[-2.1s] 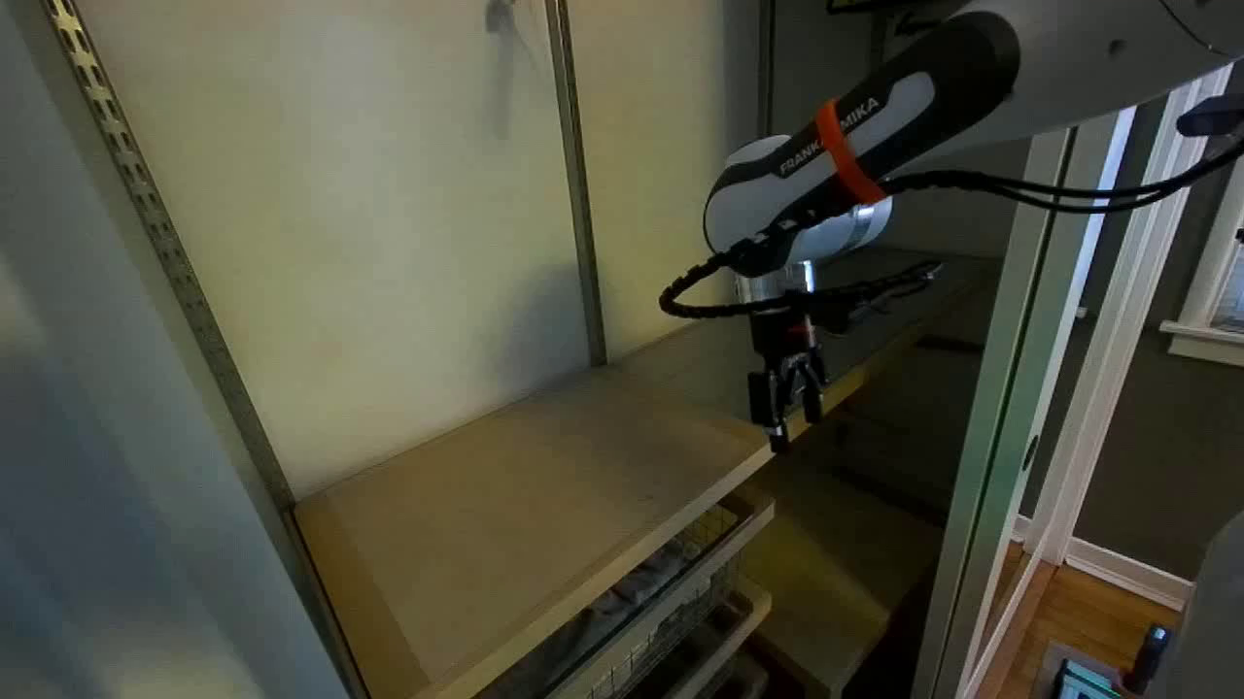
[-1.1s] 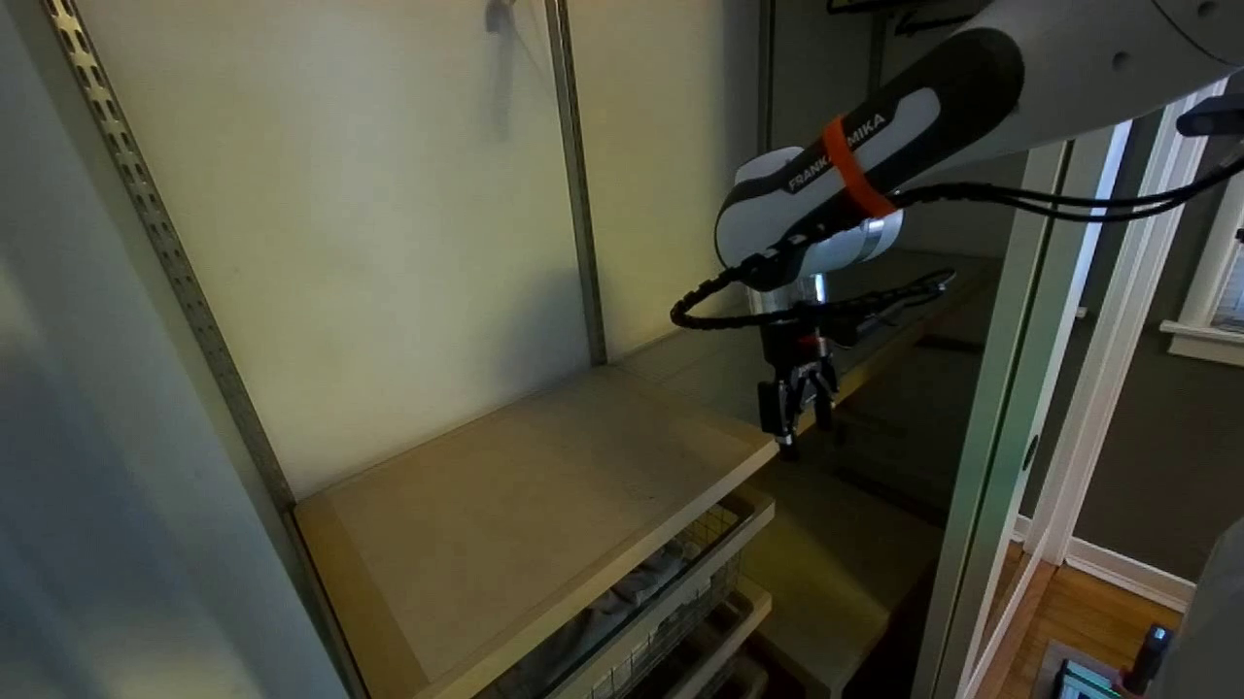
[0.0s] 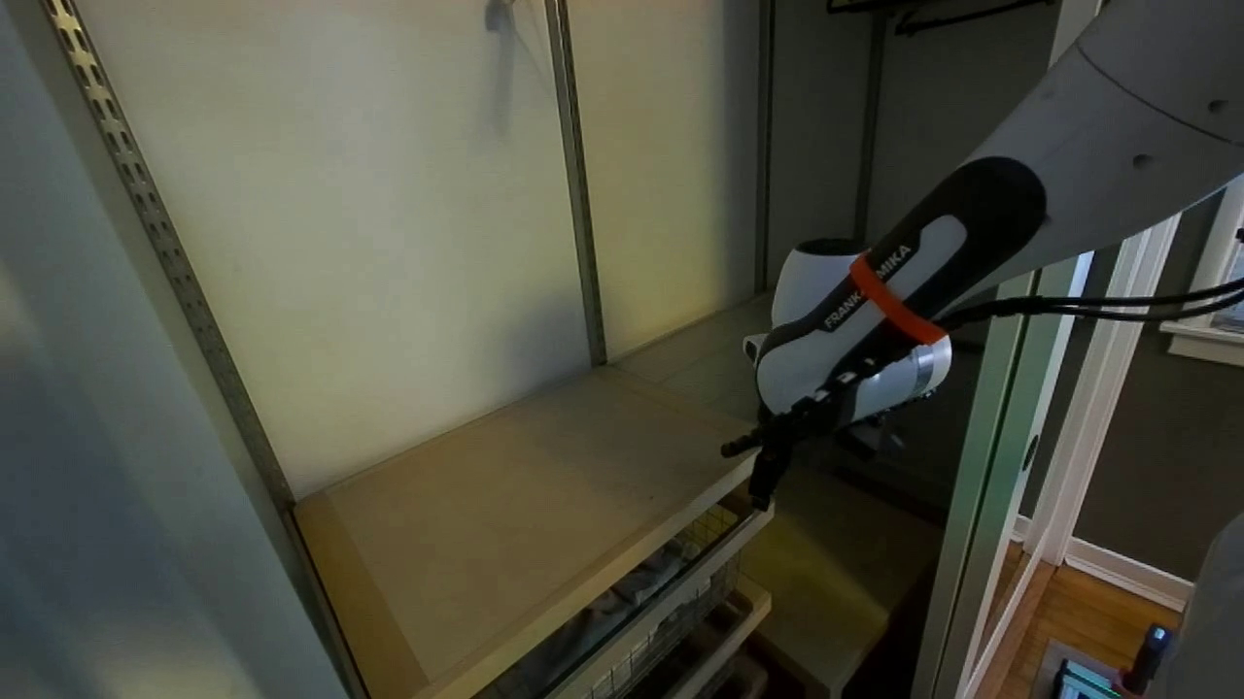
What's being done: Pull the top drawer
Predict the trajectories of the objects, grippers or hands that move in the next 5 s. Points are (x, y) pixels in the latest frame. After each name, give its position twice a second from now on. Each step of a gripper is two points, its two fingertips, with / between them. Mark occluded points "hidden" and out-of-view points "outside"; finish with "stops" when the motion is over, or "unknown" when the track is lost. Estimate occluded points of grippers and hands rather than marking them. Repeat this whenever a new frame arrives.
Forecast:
gripper: (778, 466)/(759, 507) (787, 497)/(763, 536) (793, 516)/(769, 555) (792, 515)/(767, 554) (785, 519)/(759, 558) (769, 521)/(739, 558) (762, 516)/(733, 553) (780, 514)/(748, 551) (785, 516)/(756, 556) (783, 520)/(755, 559) (778, 514)/(748, 551)

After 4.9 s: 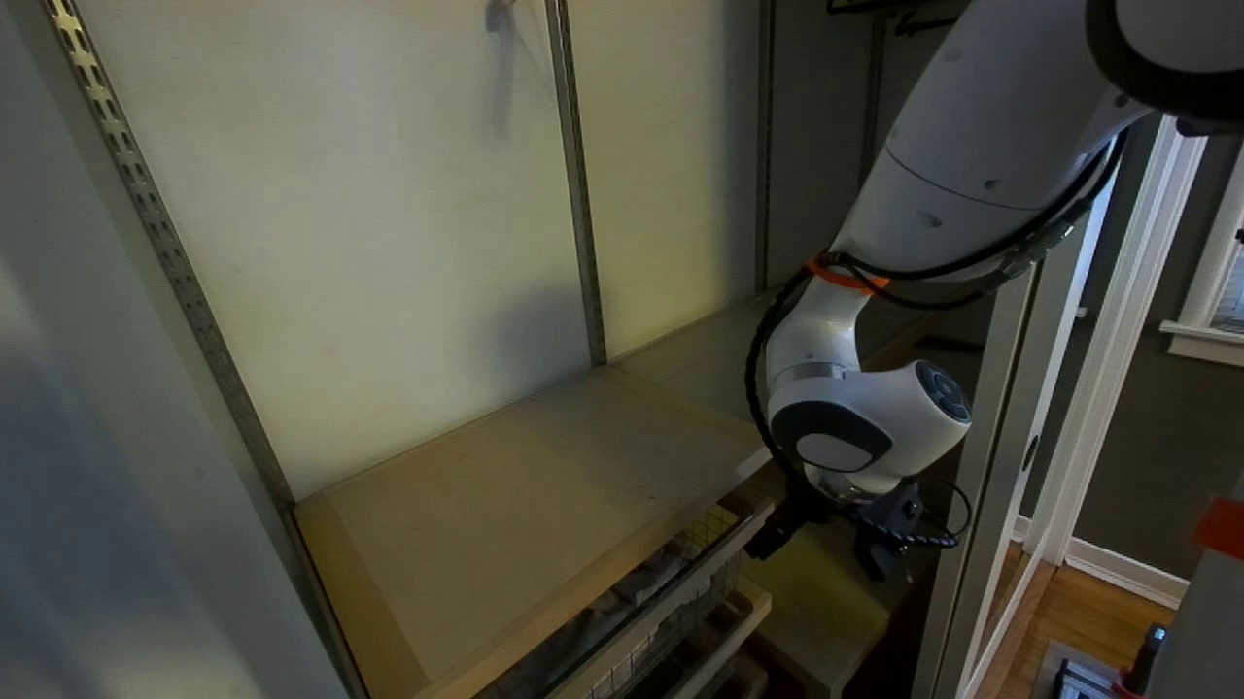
wood-framed wire basket drawer with clothes: (618, 606) (618, 606) (618, 606) (618, 606) (618, 606) (618, 606) (637, 613) (668, 622) (700, 632) (731, 641) (731, 641)
gripper: (779, 515)/(750, 553) (771, 518)/(737, 551) (749, 526)/(716, 555) (726, 513)/(695, 539) (726, 505)/(695, 530) (730, 516)/(700, 543) (740, 521)/(711, 551) (802, 547)/(772, 586) (886, 605)/(860, 661) (919, 652)/outside (897, 652)/outside

